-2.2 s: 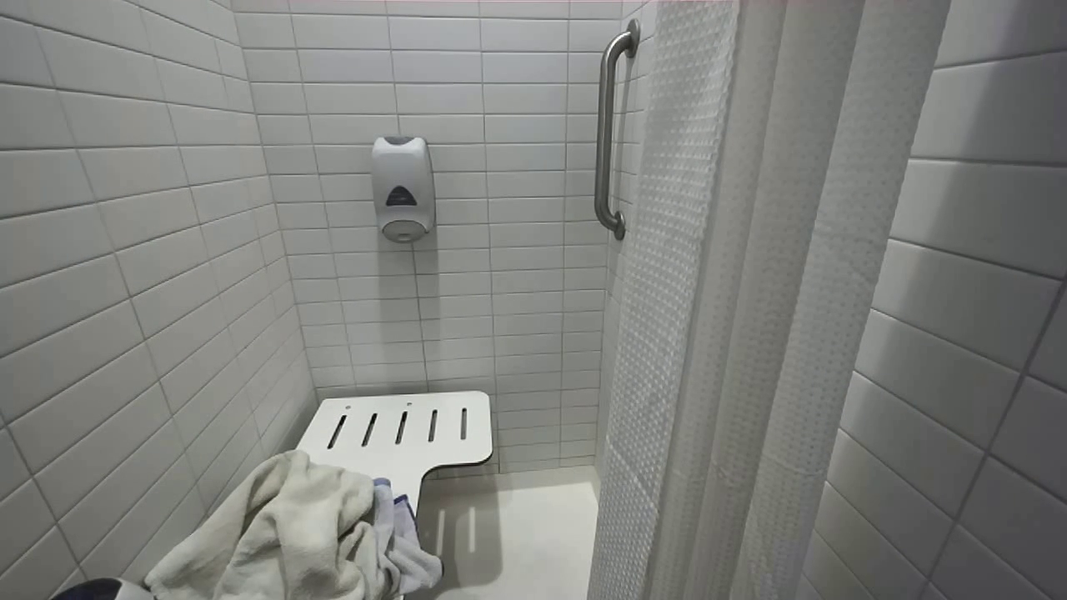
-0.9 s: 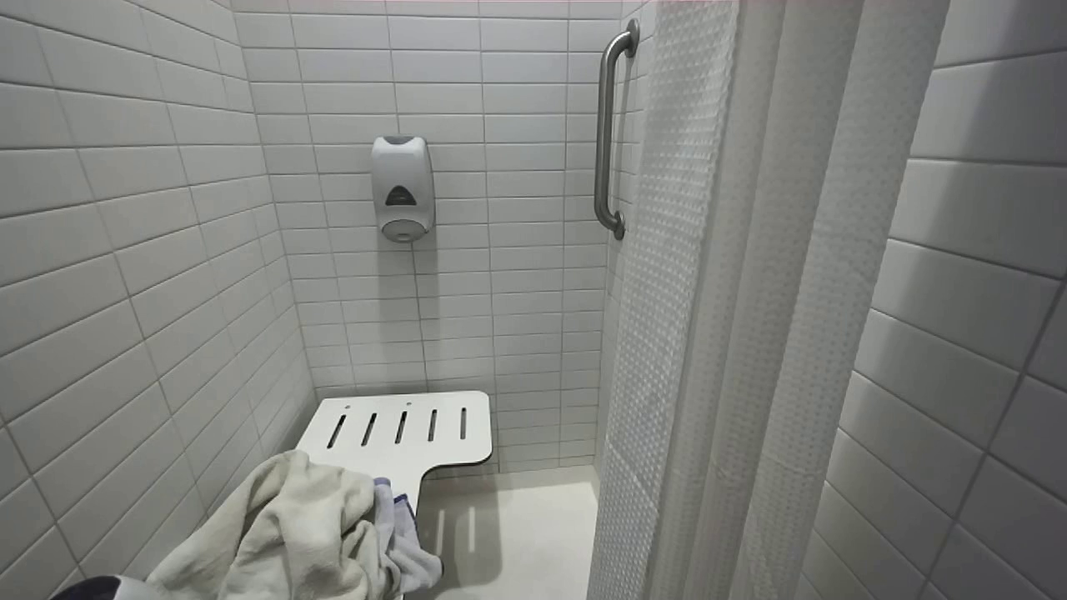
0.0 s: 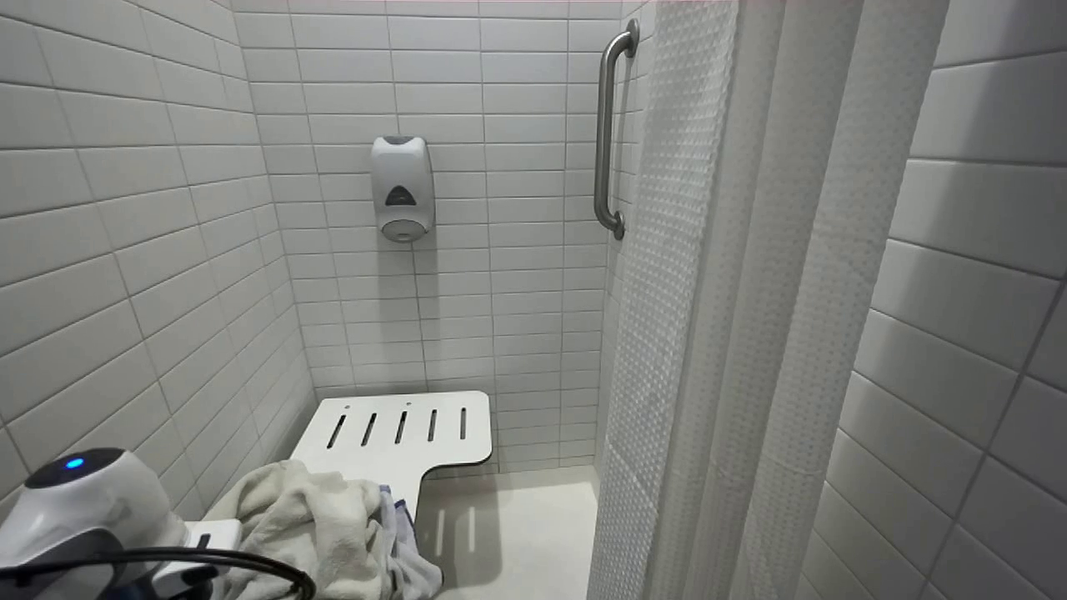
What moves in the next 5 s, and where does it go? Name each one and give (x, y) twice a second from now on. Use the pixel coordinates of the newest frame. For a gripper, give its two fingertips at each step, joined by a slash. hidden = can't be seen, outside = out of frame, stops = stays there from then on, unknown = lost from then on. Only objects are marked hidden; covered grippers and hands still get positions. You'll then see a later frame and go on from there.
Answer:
white towel with purple trim: (300, 557) (270, 565) (230, 570) (194, 549) (150, 520) (105, 502) (87, 510) hidden hidden hidden hidden
black robot gripper: outside outside (102, 542)/(117, 548) (83, 463)/(98, 469) (72, 415)/(87, 422) outside outside outside outside outside outside

